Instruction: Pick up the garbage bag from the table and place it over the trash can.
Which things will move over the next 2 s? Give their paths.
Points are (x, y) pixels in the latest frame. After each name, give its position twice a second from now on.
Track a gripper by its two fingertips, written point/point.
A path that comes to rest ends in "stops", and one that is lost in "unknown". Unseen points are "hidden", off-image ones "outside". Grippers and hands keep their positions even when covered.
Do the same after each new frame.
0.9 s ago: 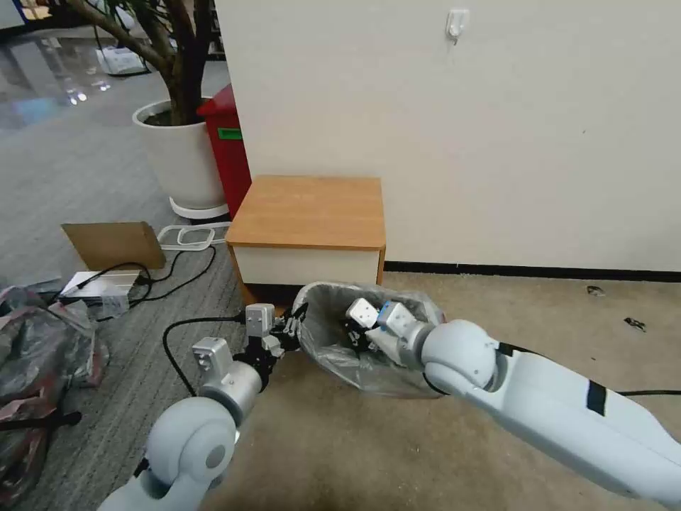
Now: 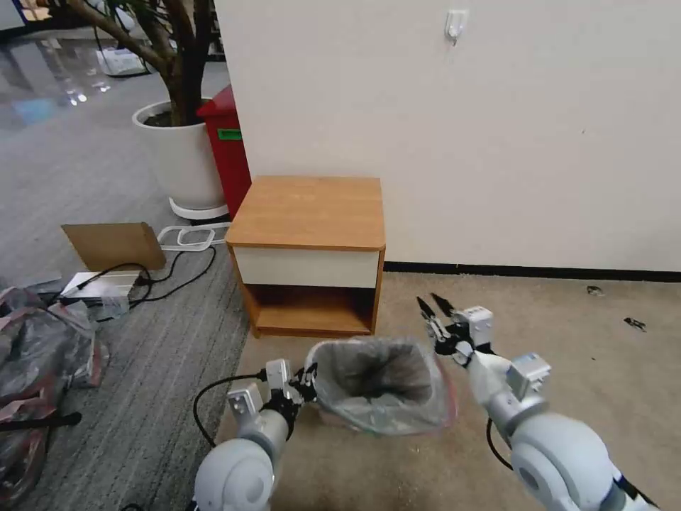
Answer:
pale green trash can: (372, 387) (374, 403) (371, 395) stops
translucent gray garbage bag: (380, 385) (380, 404) (376, 392) (375, 384) (373, 381)
robot's left gripper: (312, 366)/(316, 365) (307, 384)/(318, 381) (280, 373)/(315, 365) (187, 320)/(241, 323) (134, 370)/(198, 376)
robot's right gripper: (432, 296)/(419, 300) (477, 301)/(437, 307) (487, 308)/(437, 313) (501, 326)/(450, 328) (533, 362)/(480, 355)

